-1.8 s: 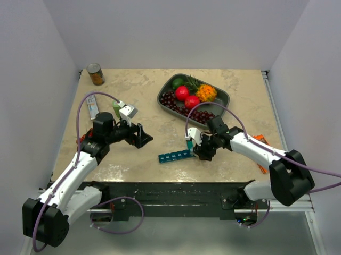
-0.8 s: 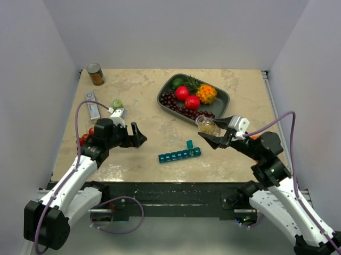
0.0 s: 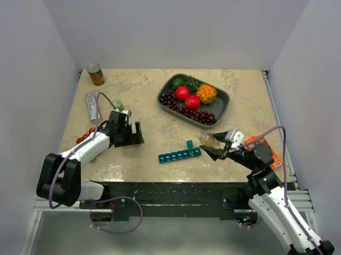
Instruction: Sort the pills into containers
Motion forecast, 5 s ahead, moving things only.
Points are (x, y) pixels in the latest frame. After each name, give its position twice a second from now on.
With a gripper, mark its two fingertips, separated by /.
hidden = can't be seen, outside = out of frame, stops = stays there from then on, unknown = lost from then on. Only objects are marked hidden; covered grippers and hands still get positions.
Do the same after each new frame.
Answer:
clear pill bottle: (208, 140) (208, 140) (209, 140) (207, 139) (197, 127) (190, 120) (189, 122) (190, 124) (190, 126) stops
clear bottle cap: (138, 145) (138, 145) (138, 145) hidden hidden (171, 118) (177, 118) (181, 121) stops
robot's left gripper: (127, 144)/(143, 142) (131, 142)/(143, 142) (133, 142)/(144, 143) (137, 143)/(144, 143) (160, 124)/(165, 124) (171, 114)/(173, 114) (178, 117)/(179, 116) (180, 119)/(181, 118) (180, 120)/(182, 120) (180, 120)/(183, 121) (180, 119)/(181, 123)
robot's right gripper: (200, 144)/(206, 134) (200, 144)/(206, 134) (201, 144)/(207, 133) (199, 143)/(205, 133) (191, 127)/(195, 117) (190, 129)/(192, 119) (187, 130)/(189, 120) (186, 132)/(187, 122) (186, 134)/(189, 124) (185, 134)/(188, 125) (183, 135)/(183, 129)

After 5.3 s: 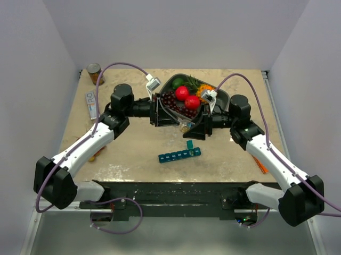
clear pill bottle: (186, 126) (188, 123) (189, 118) (189, 114) (189, 114) (190, 110) (188, 116) (185, 118) (185, 117) (188, 114) (190, 115)
clear bottle cap: (181, 123) (180, 120) (180, 115) (180, 113) (180, 112) (180, 108) (182, 113) (178, 114) (177, 114) (180, 112) (182, 113)
robot's left gripper: (178, 119)/(179, 123) (178, 118)/(180, 119) (179, 114)/(181, 111) (179, 111)/(181, 107) (179, 111)/(182, 107) (179, 107)/(182, 102) (180, 110)/(183, 111) (176, 109)/(178, 118) (167, 104)/(170, 115) (170, 110)/(175, 107) (181, 113)/(185, 108)
robot's right gripper: (183, 134)/(184, 128) (184, 131)/(185, 123) (185, 126)/(186, 116) (185, 122)/(187, 112) (185, 122)/(187, 112) (184, 118)/(187, 108) (183, 124)/(185, 115) (181, 127)/(182, 118) (182, 127)/(183, 118) (186, 120)/(189, 109) (187, 122)/(190, 110)

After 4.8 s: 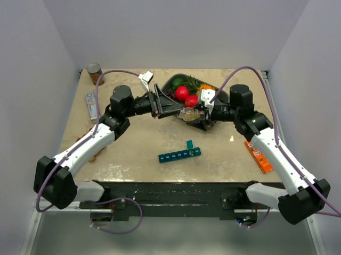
clear pill bottle: (190, 115) (190, 115) (188, 121) (185, 123) (188, 123) (192, 124) (193, 125) (194, 125) (194, 127) (192, 130) (190, 130)
clear bottle cap: (181, 113) (183, 113) (182, 118) (179, 119) (181, 121) (184, 122) (185, 123) (186, 123) (187, 124) (185, 127) (182, 127)
robot's left gripper: (178, 111)/(183, 107) (183, 112)/(185, 110) (182, 115)/(182, 120) (169, 97)/(172, 111) (163, 109)/(166, 108) (172, 118)/(177, 114) (175, 119)/(180, 115) (183, 122)/(187, 119) (187, 125)/(190, 124) (183, 128)/(185, 133) (170, 107)/(179, 120)
robot's right gripper: (187, 122)/(189, 110) (187, 122)/(190, 110) (182, 131)/(183, 123) (182, 133)/(182, 125) (190, 130)/(192, 119) (192, 133)/(194, 121) (192, 133)/(194, 122) (192, 133)/(194, 122) (192, 133)/(193, 122) (186, 141)/(187, 132) (186, 145)/(186, 136)

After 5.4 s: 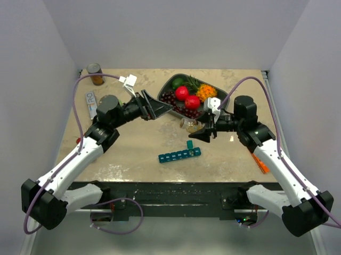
clear pill bottle: (191, 125) (193, 123) (194, 124) (194, 128) (190, 135) (193, 127) (194, 128) (194, 128) (192, 132) (189, 137) (188, 138)
clear bottle cap: (183, 123) (185, 121) (187, 123) (187, 126) (182, 132) (185, 125) (186, 126) (186, 126) (184, 131) (180, 136) (180, 137)
robot's left gripper: (165, 107)/(173, 106) (179, 118)/(188, 115) (186, 123)/(191, 121) (186, 129)/(189, 130) (171, 116)/(179, 131) (163, 115)/(168, 113) (179, 126)/(185, 123) (187, 125)/(191, 124) (187, 128)/(189, 131) (182, 123)/(183, 140) (179, 124)/(179, 143)
robot's right gripper: (189, 134)/(190, 123) (191, 131)/(193, 120) (191, 131)/(193, 119) (188, 138)/(190, 128) (187, 147)/(187, 138) (192, 135)/(193, 123) (192, 136)/(194, 124) (192, 135)/(193, 124) (189, 139)/(190, 129) (187, 145)/(186, 136) (187, 146)/(187, 137)

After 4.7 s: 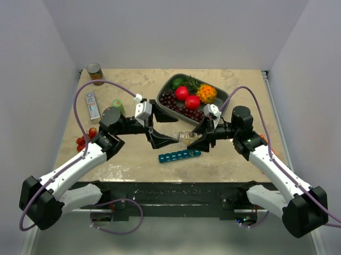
clear pill bottle: (188, 138) (188, 138) (188, 138) (188, 138) (188, 138) (188, 137) (188, 137) (183, 135) (151, 121) (126, 127) (122, 124)
clear bottle cap: (180, 137) (180, 137) (179, 137) (179, 137) (178, 137) (178, 136) (178, 136) (173, 134) (144, 121) hidden hidden
robot's left gripper: (178, 120)/(179, 140) (179, 127)/(181, 145) (182, 132)/(183, 141) (183, 132)/(183, 142) (182, 132)/(182, 141) (182, 132)/(182, 141) (181, 130)/(183, 139) (173, 129)/(175, 137) (137, 119)/(144, 122) (116, 126)/(124, 125) (113, 122)/(124, 121)
robot's right gripper: (187, 146)/(187, 137) (187, 146)/(187, 137) (187, 146)/(187, 137) (187, 146)/(187, 136) (187, 146)/(186, 136) (187, 146)/(186, 136) (187, 149)/(186, 135) (188, 148)/(188, 131) (191, 143)/(196, 126) (192, 144)/(198, 128) (192, 144)/(199, 128)

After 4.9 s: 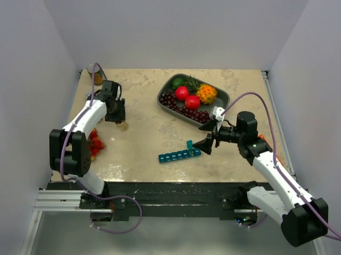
robot's left gripper: (115, 121)/(123, 121) (113, 115)/(126, 115) (151, 136)/(157, 147) (161, 143)/(164, 157) (172, 148)/(173, 163) (173, 150)/(174, 158) (172, 152)/(173, 160) stops
robot's right gripper: (192, 144)/(199, 128) (193, 145)/(199, 129) (194, 137)/(197, 129) (194, 139)/(197, 133) (194, 140)/(196, 134) (193, 138)/(196, 133) (189, 141)/(190, 140) (190, 140)/(190, 139) (192, 147)/(192, 146) (193, 153)/(193, 152) (194, 154)/(194, 153)

